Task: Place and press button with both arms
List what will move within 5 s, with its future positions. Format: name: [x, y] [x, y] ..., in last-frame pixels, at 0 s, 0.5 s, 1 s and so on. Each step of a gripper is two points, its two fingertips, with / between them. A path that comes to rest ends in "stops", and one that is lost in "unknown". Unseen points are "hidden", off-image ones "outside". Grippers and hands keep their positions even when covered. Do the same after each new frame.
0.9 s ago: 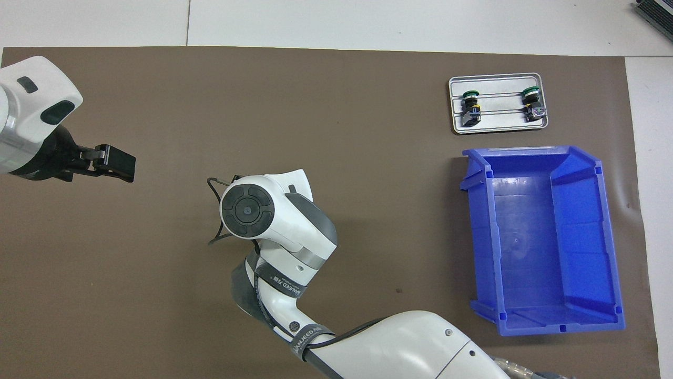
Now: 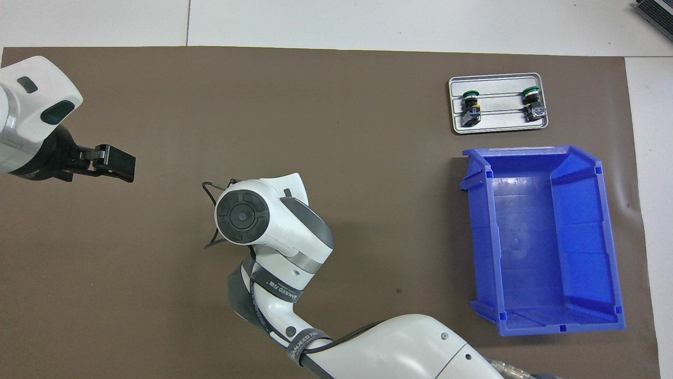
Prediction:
green-capped push button: hidden hidden hidden hidden [448, 177] [517, 175] [530, 178] [523, 181] [515, 183] stops
robot's right gripper: [277, 201]/[256, 191] [274, 199]/[259, 191] [282, 187]/[266, 179] [346, 163]/[329, 153] [463, 173]/[442, 167] [537, 169]/[515, 170] [553, 176]/[536, 180] [532, 180]/[518, 185] [527, 177]/[511, 184] [544, 169]/[510, 173] [574, 168]/[530, 164]

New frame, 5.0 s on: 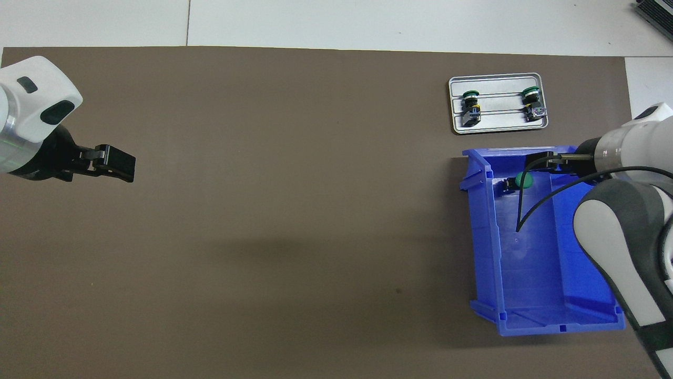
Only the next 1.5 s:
robot's right gripper: [572, 169]/[529, 165] [585, 155]/[533, 151] [594, 156]/[539, 150] [602, 160]/[547, 152]

